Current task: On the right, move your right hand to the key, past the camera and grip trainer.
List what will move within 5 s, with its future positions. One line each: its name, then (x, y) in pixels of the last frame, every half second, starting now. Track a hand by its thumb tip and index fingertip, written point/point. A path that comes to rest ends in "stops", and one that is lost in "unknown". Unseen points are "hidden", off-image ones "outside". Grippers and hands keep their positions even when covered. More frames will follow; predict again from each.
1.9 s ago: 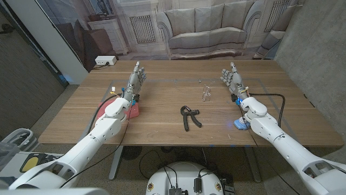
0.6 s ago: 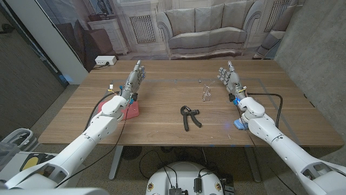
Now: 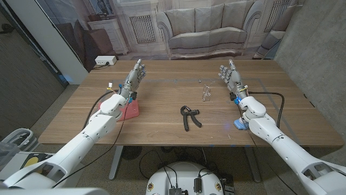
left robot hand: (140, 60)/(144, 65) (140, 57)/(143, 63) (141, 56)/(144, 62) stops
right robot hand: (230, 60)/(221, 66) (232, 59)/(223, 65) (235, 58)/(226, 64) (238, 58)/(229, 64) (241, 58)/(232, 64) (245, 59)/(235, 64) (249, 59)/(239, 65) (253, 59)/(243, 65) (256, 60)/(247, 65) (260, 60)/(250, 66) (264, 60)/(254, 66)

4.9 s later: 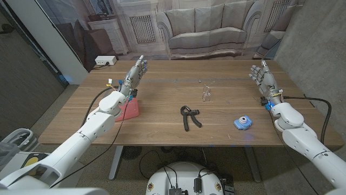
right robot hand: (263, 60)/(253, 66) (267, 62)/(257, 67) (271, 64)/(261, 68) (274, 64)/(264, 69) (271, 65)/(265, 69) (265, 66)/(263, 68) (261, 68)/(262, 69) (257, 70)/(261, 70) (254, 72)/(260, 70) (250, 75)/(258, 71) (248, 77)/(257, 72)

